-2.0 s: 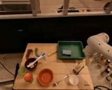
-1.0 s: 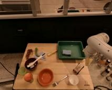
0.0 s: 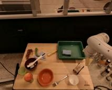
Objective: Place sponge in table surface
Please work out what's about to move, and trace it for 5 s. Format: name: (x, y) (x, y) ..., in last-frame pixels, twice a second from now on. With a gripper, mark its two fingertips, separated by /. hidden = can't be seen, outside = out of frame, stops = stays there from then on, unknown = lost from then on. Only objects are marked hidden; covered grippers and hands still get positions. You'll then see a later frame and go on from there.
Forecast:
robot's right gripper: (87, 65)/(84, 53) (87, 65)/(84, 53) (87, 65)/(84, 53) (87, 65)/(84, 53) (87, 65)/(84, 53) (87, 65)/(84, 53) (87, 65)/(84, 53) (86, 64)/(82, 52) (84, 62)/(80, 50) (83, 60)/(78, 49) (82, 59)/(77, 48)

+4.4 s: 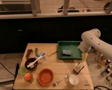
robot's right gripper: (83, 61)/(79, 49) (82, 59)/(77, 48) (82, 58)/(76, 48) (81, 58)/(75, 48) (80, 58)/(74, 48) (80, 57)/(73, 48) (80, 57)/(72, 48) (79, 56)/(72, 48) (79, 55)/(71, 48) (79, 55)/(71, 48) (77, 55)/(69, 48)

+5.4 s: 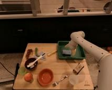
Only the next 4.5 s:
blue sponge: (67, 53) (67, 53) (67, 53) (67, 53) (67, 53) (68, 54) (69, 54) (70, 54) (71, 54) (72, 54)
robot's right gripper: (73, 56)/(66, 48) (71, 56)/(65, 48) (69, 57)/(65, 49) (69, 58)/(64, 50) (68, 58)/(65, 51) (68, 55)/(68, 53) (69, 52)/(69, 52) (70, 52)/(69, 50) (71, 53)/(70, 52) (73, 56)/(71, 52)

